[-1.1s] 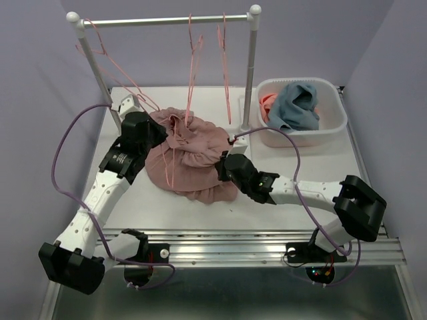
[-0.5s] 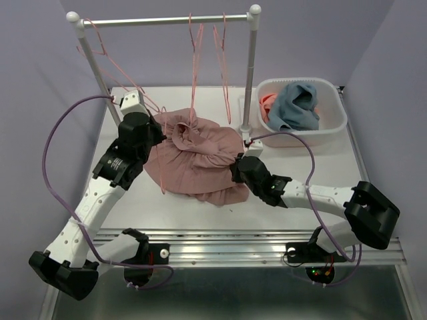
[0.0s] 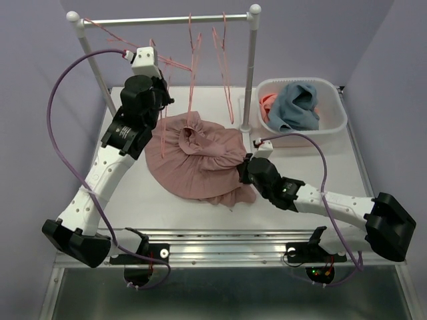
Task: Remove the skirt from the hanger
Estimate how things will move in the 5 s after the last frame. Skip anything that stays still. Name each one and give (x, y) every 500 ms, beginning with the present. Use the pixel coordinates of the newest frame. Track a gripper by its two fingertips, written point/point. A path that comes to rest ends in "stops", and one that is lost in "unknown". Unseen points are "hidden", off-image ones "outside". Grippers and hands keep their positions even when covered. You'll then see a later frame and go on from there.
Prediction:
dusty pink skirt: (197, 159) (200, 160) (203, 161) (203, 161) (203, 161) (203, 161) (217, 162) (272, 137) (360, 57) (285, 88) (286, 101)
pink wire hanger: (163, 101) (164, 114) (169, 139) (173, 130) (169, 83) (165, 69) (164, 71) (160, 69) (165, 67) (163, 68) (168, 71)
pink wire hanger: (139, 51) (136, 60) (126, 73) (119, 68) (115, 69) (112, 70) (110, 68) (114, 70) (117, 70) (119, 68) (121, 71)
robot's left gripper: (164, 82)/(164, 82) (165, 87)/(165, 87) (168, 122)/(169, 122) (176, 122)/(177, 122) (165, 62)/(165, 62) (158, 44)/(158, 44) (152, 62)/(175, 58) (152, 93)/(176, 88) (166, 126)/(188, 123) (169, 131)/(190, 127) (169, 135)/(190, 130)
robot's right gripper: (238, 165)/(238, 165) (243, 163)/(243, 163) (245, 166)/(245, 166) (245, 165)/(245, 165) (246, 164)/(246, 164) (246, 164)/(246, 164) (252, 159)/(252, 159) (313, 79)/(313, 79) outside (307, 34)/(307, 34) (310, 116)/(310, 116)

